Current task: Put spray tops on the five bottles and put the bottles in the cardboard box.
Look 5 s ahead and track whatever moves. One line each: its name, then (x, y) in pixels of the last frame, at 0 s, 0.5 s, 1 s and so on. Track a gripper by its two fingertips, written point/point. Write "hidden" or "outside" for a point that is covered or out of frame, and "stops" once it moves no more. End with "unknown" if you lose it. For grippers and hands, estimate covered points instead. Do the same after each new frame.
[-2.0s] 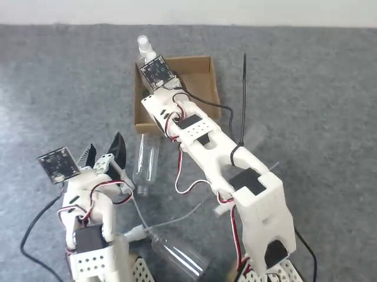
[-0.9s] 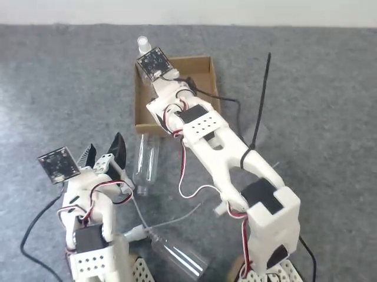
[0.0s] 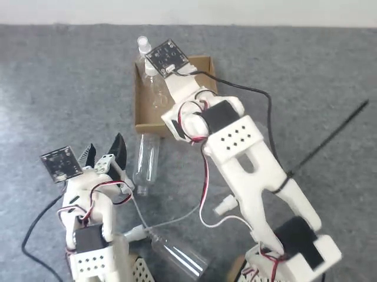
clear plastic bottle: (244, 146) (244, 146) (244, 146) (244, 146) (244, 146) (246, 146) (252, 148) (261, 155) (269, 155) (278, 157) (282, 163)
right gripper: (172, 115)/(207, 94) (206, 127)/(243, 111) (227, 133)/(265, 127) (236, 135)/(273, 139) (239, 135)/(273, 148) (241, 134)/(272, 154) (250, 135)/(275, 159) (262, 139)/(281, 165) (278, 140)/(284, 170) (292, 144)/(289, 176) (297, 150)/(292, 181)

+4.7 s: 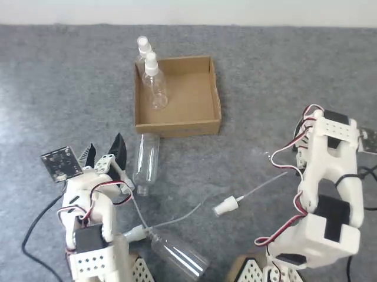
clear plastic bottle: (282, 159) (282, 166) (282, 171) stops
white spray top with tube: (243, 197) (245, 199) (247, 202) stops
right gripper: (297, 147)/(293, 178) (297, 152)/(292, 183) (297, 156)/(293, 187) (295, 153)/(298, 186) (287, 159)/(309, 178) (284, 168)/(316, 171) (284, 173)/(316, 163) (285, 177)/(312, 158) (286, 179)/(307, 155) (278, 182)/(295, 155) (268, 187)/(280, 157)

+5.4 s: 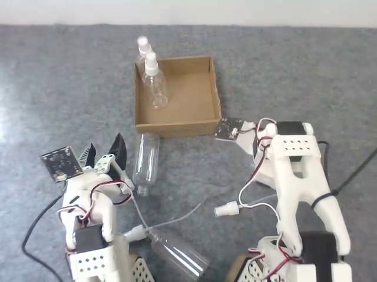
clear plastic bottle: hidden hidden hidden hidden (277, 173) (268, 167) (252, 156) (236, 145) (227, 140) (243, 140) (265, 138)
left gripper: (92, 143)/(120, 133) (92, 143)/(120, 133) (92, 143)/(120, 133) (92, 143)/(120, 133) (92, 143)/(120, 133) (92, 143)/(120, 133) (92, 143)/(120, 133) (92, 143)/(120, 133) (92, 143)/(120, 133) (92, 145)/(121, 135) (78, 144)/(108, 135)
right gripper: (267, 188)/(278, 157) (270, 190)/(280, 159) (272, 189)/(282, 161) (268, 186)/(281, 161) (265, 184)/(280, 160) (253, 174)/(272, 154) (235, 160)/(259, 143) (217, 147)/(247, 131) (207, 139)/(240, 126) (223, 136)/(254, 125) (246, 129)/(277, 124)

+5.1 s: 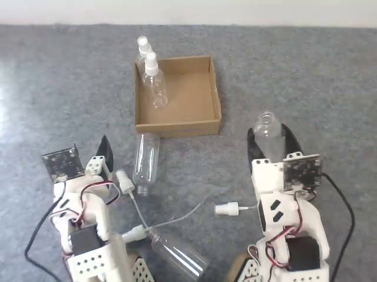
clear plastic bottle: (270, 137) (302, 134) (313, 134) (317, 134) (321, 133) (326, 134) (326, 135) (326, 135) stops
white spray top with tube: (249, 207) (249, 207) (249, 207) (249, 207) (249, 207) (249, 207) (248, 204) (246, 199) (242, 198) (237, 196) hidden
left gripper: (74, 144)/(105, 135) (93, 142)/(129, 140) (150, 155)/(176, 164) (182, 174)/(202, 191) (206, 194)/(222, 218) (209, 198)/(221, 222) (213, 199)/(222, 221) (217, 202)/(223, 217) (213, 203)/(219, 214) (210, 200)/(215, 211) (206, 193)/(211, 204)
right gripper: (250, 128)/(282, 123) (285, 120)/(317, 126) (297, 118)/(330, 127) (302, 117)/(334, 128) (306, 117)/(338, 128) (312, 117)/(343, 129) (313, 118)/(344, 130) (312, 118)/(343, 130) (312, 118)/(343, 130) (311, 117)/(342, 129) (310, 116)/(341, 127)

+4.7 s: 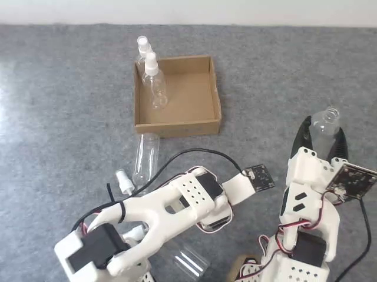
clear plastic bottle: (323, 133) (324, 132) (324, 132) (324, 132) (323, 132) (320, 132) (317, 131) (314, 131) (312, 131) stops
white spray top with tube: hidden hidden hidden (189, 135) (156, 113) (115, 103) hidden hidden hidden hidden hidden
left gripper: (210, 199)/(216, 210) (202, 190)/(208, 201) (194, 182)/(201, 192) (168, 155)/(177, 162) (142, 137)/(153, 141) (111, 131)/(123, 131) (85, 136)/(97, 132) (63, 144)/(74, 138) (53, 157)/(61, 148) (59, 178)/(63, 166) (61, 187)/(63, 173)
right gripper: (310, 116)/(341, 127) (310, 116)/(341, 127) (310, 116)/(341, 127) (310, 116)/(341, 127) (309, 115)/(341, 127) (306, 115)/(338, 126) (303, 115)/(334, 125) (299, 115)/(331, 125) (297, 115)/(329, 125) (297, 115)/(329, 125) (294, 115)/(325, 124)

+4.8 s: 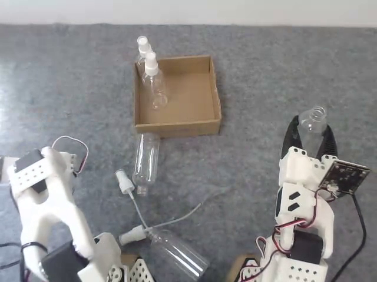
clear plastic bottle: (312, 132) (303, 132) (290, 132) stops
white spray top with tube: hidden (52, 183) (52, 187) (52, 187) (52, 187) (52, 187) (52, 187) (52, 187) (52, 187) (52, 191) hidden
left gripper: (61, 185)/(62, 173) (62, 190)/(64, 172) (61, 192)/(73, 165) (54, 188)/(85, 163) (50, 180)/(89, 173) (51, 175)/(82, 184) (56, 173)/(80, 194) (60, 172)/(79, 199) (62, 171)/(76, 201) (64, 174)/(76, 201) (70, 179)/(81, 198)
right gripper: (297, 115)/(329, 125) (288, 116)/(319, 124) (273, 118)/(304, 122) stops

